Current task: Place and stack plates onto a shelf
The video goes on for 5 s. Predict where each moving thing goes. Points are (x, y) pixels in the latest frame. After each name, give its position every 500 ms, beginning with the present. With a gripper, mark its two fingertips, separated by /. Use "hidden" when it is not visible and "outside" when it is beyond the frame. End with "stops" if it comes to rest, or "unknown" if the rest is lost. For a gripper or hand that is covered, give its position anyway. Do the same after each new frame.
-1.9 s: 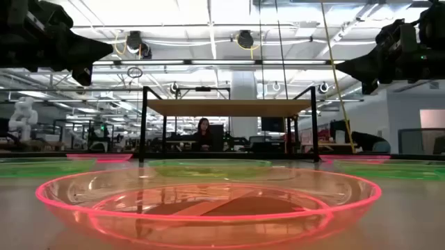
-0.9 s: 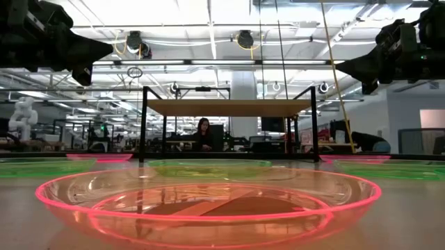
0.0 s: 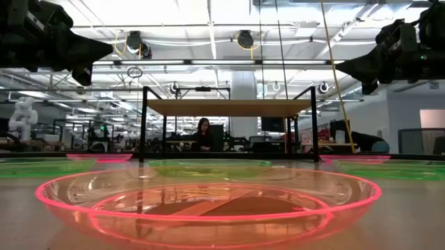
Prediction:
robot's right gripper: (336, 75)/(336, 75) (336, 75)/(336, 75) (336, 75)/(336, 75) (336, 69)/(336, 69) (334, 58)/(334, 58) (329, 74)/(329, 74) (326, 64)/(326, 64) (334, 99)/(334, 99) (344, 135)/(347, 136) (343, 140)/(344, 139) (343, 144)/(346, 141)

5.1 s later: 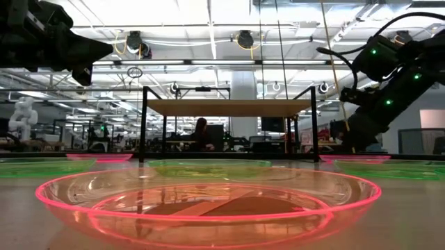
pink translucent plate: (355, 160) (355, 160) (355, 160) (359, 158) (355, 147) (339, 115) (319, 71) (285, 75) (266, 87) (263, 98) (266, 101)
robot's right gripper: (340, 143)/(345, 141) (344, 150)/(348, 147) (350, 156)/(354, 152) (352, 155)/(352, 154) (338, 130)/(338, 130) (328, 91)/(328, 91) (308, 51)/(308, 51) (271, 64)/(271, 64) (258, 86)/(258, 86) (255, 94)/(255, 94) (253, 88)/(255, 86)

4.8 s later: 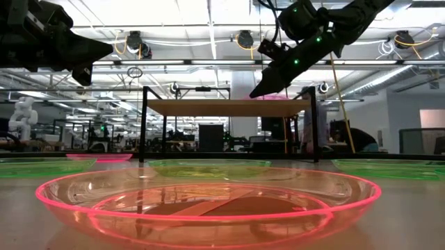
robot's left gripper: (112, 49)/(112, 48) (112, 49)/(112, 48) (112, 49)/(112, 48) (106, 7)/(106, 6) (127, 43)/(127, 43) (147, 85)/(147, 84) (121, 121)/(119, 114) (97, 118)/(92, 114) (57, 140)/(46, 142) (28, 163)/(15, 170) (13, 169)/(6, 173)
robot's right gripper: (254, 94)/(255, 93) (262, 54)/(264, 54) (291, 35)/(292, 37) (307, 32)/(308, 35) (308, 32)/(308, 35) (308, 32)/(308, 35) stops

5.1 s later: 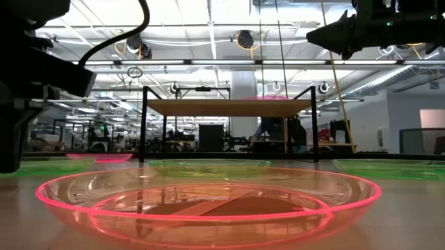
green translucent plate: (38, 166) (104, 118) (170, 69) (216, 52) (248, 56) (259, 73) (268, 88) (267, 97) stops
robot's left gripper: (10, 170)/(7, 172) (63, 109)/(63, 109) (163, 39)/(163, 39) (218, 52)/(218, 52) (234, 58)/(234, 58) (247, 67)/(247, 67) (253, 93)/(252, 94) (251, 90)/(249, 93) (239, 45)/(239, 47) (204, 13)/(203, 14) (184, 15)/(184, 14)
robot's right gripper: (307, 36)/(308, 39) (307, 36)/(308, 39) (307, 36)/(308, 39) (309, 27)/(310, 29) (314, 21)/(314, 25) (314, 21)/(315, 24) (314, 21)/(315, 25) (314, 23)/(314, 27) (314, 24)/(314, 28) (314, 28)/(314, 32) (312, 34)/(312, 36)

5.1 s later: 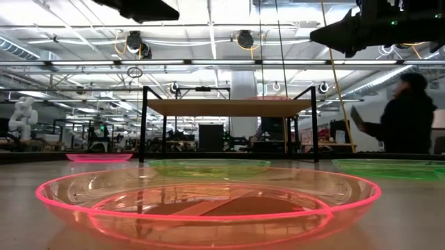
green translucent plate: (392, 169) (392, 169) (392, 169) (392, 169) (392, 169) (392, 169) (392, 169) (392, 169) (373, 168) (321, 117) (272, 67)
robot's left gripper: (180, 17)/(180, 16) (169, 28)/(169, 27) (165, 33)/(165, 32) stops
robot's right gripper: (311, 36)/(311, 38) (301, 42)/(301, 45) (289, 49)/(288, 52) (283, 65)/(282, 68) (267, 69)/(265, 72) (299, 112)/(288, 120) (334, 143)/(324, 146) (354, 164)/(345, 166) (343, 160)/(342, 160) (320, 122)/(320, 122) (287, 54)/(287, 54)

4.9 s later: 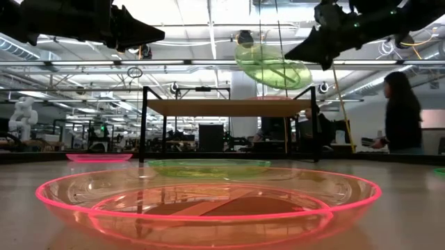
green translucent plate: (273, 66) (267, 72) (267, 80) (267, 88) (268, 97) stops
robot's left gripper: (165, 35)/(165, 34) (165, 35)/(165, 34) (165, 36)/(165, 34) (165, 36)/(165, 35) (162, 47)/(163, 45) (140, 81)/(142, 82) (118, 123)/(121, 123) (100, 147)/(102, 149) (101, 146)/(101, 150) (102, 147)/(101, 152) (93, 153)/(93, 159)
robot's right gripper: (287, 57)/(287, 57) (287, 56)/(287, 56) (285, 80)/(285, 80) (284, 80)/(286, 81) (294, 30)/(297, 34) outside/(319, 2) outside outside outside outside (327, 2)/(329, 6)

